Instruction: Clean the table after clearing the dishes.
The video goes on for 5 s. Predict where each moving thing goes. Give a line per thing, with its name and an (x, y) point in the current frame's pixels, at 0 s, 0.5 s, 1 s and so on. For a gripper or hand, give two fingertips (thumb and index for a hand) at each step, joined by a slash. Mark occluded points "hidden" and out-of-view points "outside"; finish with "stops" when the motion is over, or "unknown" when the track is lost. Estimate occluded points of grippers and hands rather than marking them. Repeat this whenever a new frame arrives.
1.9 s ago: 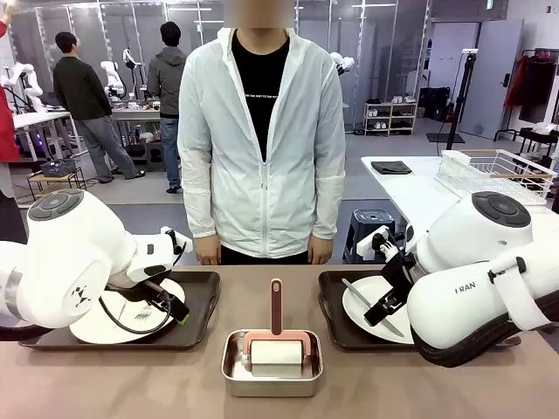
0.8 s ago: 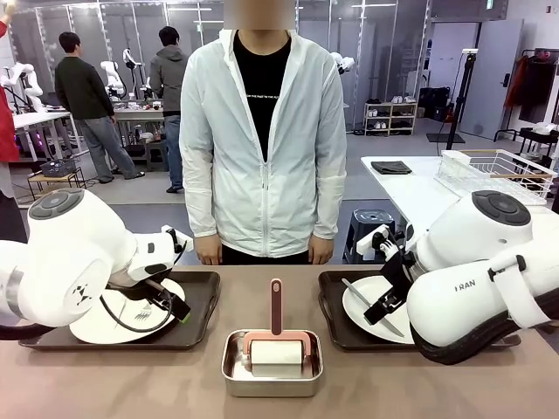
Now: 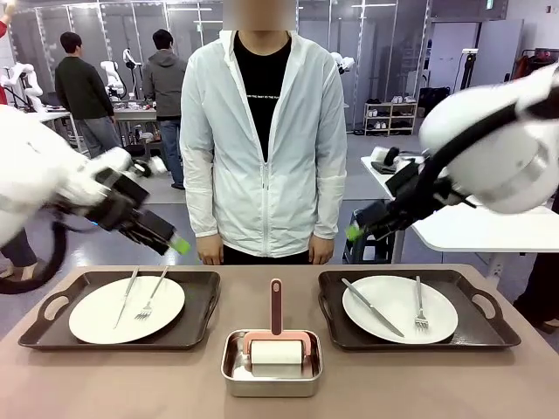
dark brown tray: (416, 310) (416, 310) (416, 310) (416, 310) (416, 310) (416, 310) (408, 301) (387, 278) (381, 252) (396, 221) (408, 201)
white plate: (399, 309) (399, 309) (399, 309) (399, 309) (399, 309) (399, 309) (394, 300) (380, 276) (378, 250) (394, 219) (406, 199)
silver knife: (373, 308) (373, 308) (373, 308) (373, 308) (373, 308) (373, 308) (369, 300) (361, 279) (365, 254) (388, 224) (404, 204)
silver fork: (420, 305) (420, 305) (420, 305) (420, 305) (420, 305) (420, 305) (413, 294) (394, 269) (387, 242) (397, 213) (404, 195)
hand on the left: (222, 261)/(218, 268) (222, 261)/(218, 268) (222, 261)/(218, 268) (220, 261)/(215, 269) (236, 260)/(229, 268) (274, 265)/(267, 275) (310, 270)/(307, 284) (304, 262)/(304, 274) (317, 248)/(316, 259) (357, 225)/(351, 233) (381, 212)/(372, 218)
hand on the right: (310, 259)/(315, 266) (310, 259)/(315, 266) (310, 259)/(315, 266) (307, 257)/(312, 265) (329, 254)/(334, 262) (390, 258)/(398, 267) (442, 258)/(454, 266) (404, 240)/(415, 244) (379, 220)/(389, 222) (374, 197)/(381, 199) (370, 183)/(376, 186)
robot's left gripper: (181, 248)/(165, 248) (59, 201)/(72, 227) outside outside stops
robot's right gripper: (373, 235)/(349, 231) (425, 222)/(416, 194) (529, 224)/(530, 188) outside outside outside outside outside outside outside outside

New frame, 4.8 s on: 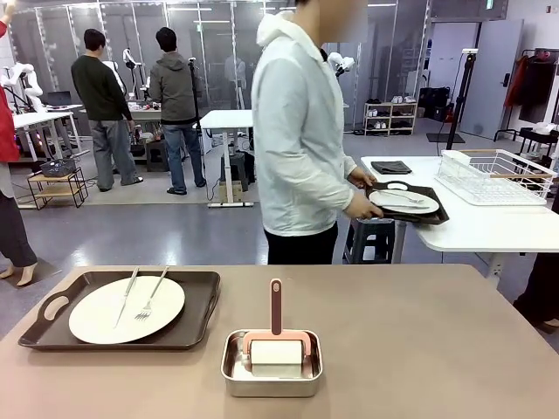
dark brown tray: (405, 203) (411, 198) (417, 193) (423, 189) stops
white plate: (404, 201) (409, 196) (415, 192) (421, 188) stops
silver knife: (402, 206) (407, 201) (412, 196) (418, 190) hidden hidden hidden hidden hidden hidden hidden
silver fork: (403, 196) (407, 192) (411, 188) (416, 183) (416, 183) (416, 183) (416, 183) (416, 183) (416, 183) (416, 183) hidden
dark grey cloth: (390, 167) hidden hidden hidden hidden hidden (420, 148) hidden hidden hidden hidden
hand on the left: (381, 212)/(372, 218) outside outside outside outside outside (407, 150)/(406, 157) outside outside outside outside
hand on the right: (370, 183)/(376, 186) outside outside outside outside outside (406, 141)/(413, 144) outside outside outside outside
robot's right gripper: outside (529, 189)/(518, 177) (412, 225)/(410, 234) (368, 250)/(371, 265) (369, 251)/(372, 266) (348, 262)/(351, 279) (306, 256)/(312, 275) (288, 266)/(293, 282) (283, 279)/(285, 294) (280, 296)/(281, 310) (278, 309)/(277, 318)

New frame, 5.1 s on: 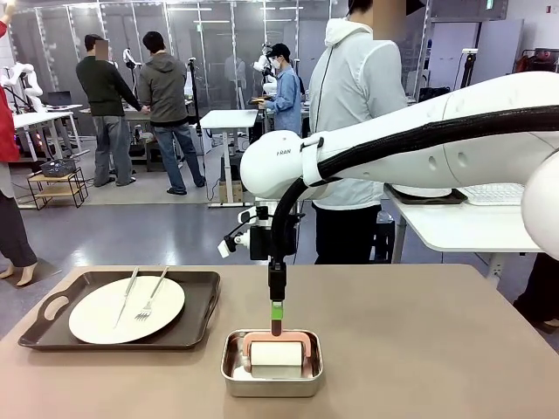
pink lint roller: (277, 335) (278, 316) (279, 296) (279, 277) (309, 274) (338, 271) (360, 271) (357, 285) (350, 298) (348, 308) (364, 311)
white plate: (421, 188) (421, 188) (421, 188) (421, 188) (421, 188) (421, 188) (421, 188) (421, 187) (422, 183) (423, 168) (424, 163)
dark grey cloth: hidden hidden hidden (424, 151) hidden hidden hidden (395, 155) hidden (417, 154) (426, 154)
hand on the left: outside outside outside (413, 142)/(417, 148) outside outside outside outside (422, 184)/(420, 192) (419, 166)/(417, 174) (417, 157)/(416, 166)
robot's right gripper: (277, 311)/(276, 319) (277, 315)/(277, 316) (277, 312)/(276, 314) (286, 250)/(284, 252) (355, 236)/(348, 236) (371, 255)/(364, 255) (374, 253)/(366, 252) (376, 271)/(369, 267) (365, 288)/(360, 283) (363, 300)/(358, 295) (378, 302)/(373, 297)

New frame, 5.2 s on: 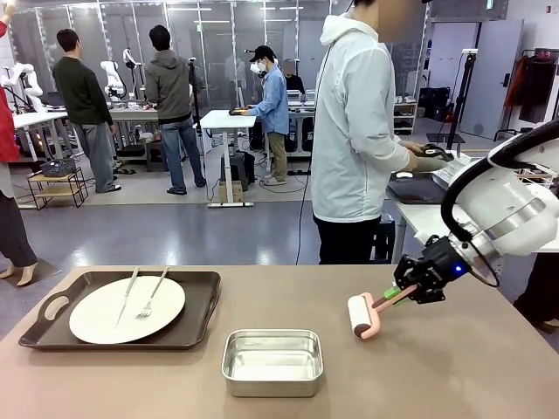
pink lint roller: (373, 312) (415, 312) (461, 312) (500, 314) (514, 318) (527, 297) (526, 300) (526, 304) (506, 292) (474, 269) (420, 267)
white plate: (424, 163) (437, 163) (431, 158) (445, 152) (498, 125) (507, 155) (510, 157) (513, 159) stops
dark grey cloth: (431, 153) (429, 146) (443, 154) (431, 141) (404, 149) (390, 153) hidden hidden hidden (396, 166) (396, 166)
hand on the left: (417, 158)/(415, 167) (428, 155)/(427, 165) (418, 151)/(415, 160) (445, 142)/(445, 153) (502, 111)/(500, 120) (515, 136)/(522, 136) (489, 151)/(492, 155) (464, 167)/(463, 175) (433, 182)/(429, 191) (400, 197)/(394, 205) outside
robot's right gripper: (390, 303)/(385, 298) (435, 302)/(429, 297) (480, 300)/(472, 296) (517, 299)/(507, 296) (529, 300)/(518, 298) (542, 280)/(531, 278) (541, 289)/(529, 287) (541, 288)/(529, 287) (541, 288)/(529, 287) (508, 260)/(498, 261) (424, 242)/(418, 245)

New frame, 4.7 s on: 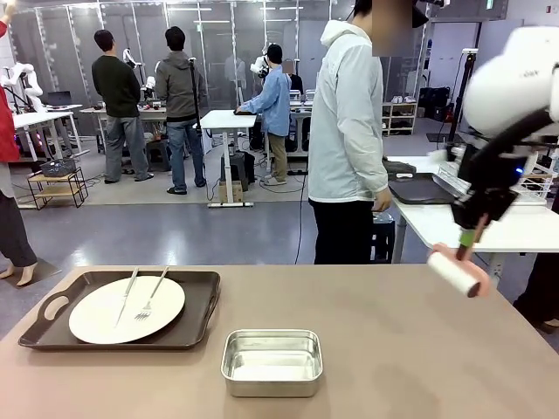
pink lint roller: (461, 260) (392, 271) (332, 283) (321, 289) (309, 295) (294, 308) (282, 322) (272, 333) stops
hand on the left: (387, 203)/(380, 210) outside outside (273, 235)/(268, 242) (235, 237)/(230, 244) (217, 245)/(212, 252) (231, 254)/(226, 261) (237, 261)/(232, 269) (215, 263)/(210, 270) (207, 263)/(202, 271) (205, 263)/(200, 271)
hand on the right: outside outside (356, 214)/(361, 218) (345, 216)/(351, 220) (337, 224)/(340, 230) (329, 238)/(333, 245) (328, 252)/(333, 259) (326, 263)/(332, 270) (315, 262)/(321, 270) (300, 262)/(306, 270) (299, 263)/(305, 271)
robot's right gripper: (474, 242)/(466, 243) (389, 246)/(385, 250) (331, 264)/(330, 269) (317, 263)/(316, 268) (312, 271)/(312, 276) (283, 296)/(283, 301) (273, 304)/(273, 308) (272, 314)/(272, 318) (272, 314)/(272, 319) (272, 313)/(272, 320) (271, 301)/(270, 320)

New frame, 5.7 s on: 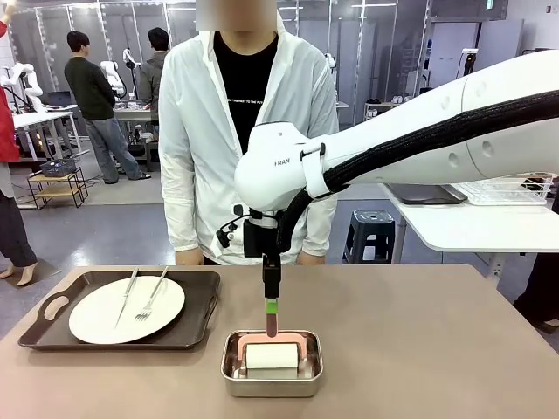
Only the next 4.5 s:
hand on the left: (203, 263)/(197, 271) (203, 263)/(197, 271) (195, 262)/(190, 270) (78, 251)/(70, 253) (148, 258)/(143, 265) (169, 259)/(164, 267) (189, 261)/(184, 268) (203, 261)/(198, 269) (165, 259)/(159, 266) (87, 257)/(75, 263)
hand on the right: (298, 264)/(304, 271) (299, 264)/(305, 271) (296, 264)/(302, 271) (247, 264)/(254, 272) (255, 258)/(260, 266) (272, 259)/(277, 267) (289, 260)/(294, 268) (297, 260)/(302, 268) (282, 247)/(284, 257) (226, 265)/(233, 279)
robot's right gripper: (271, 292)/(270, 312) (272, 288)/(271, 309) (272, 289)/(270, 310) (272, 286)/(270, 306) (288, 237)/(273, 244) (370, 227)/(356, 206) (483, 228)/(481, 192) outside outside outside

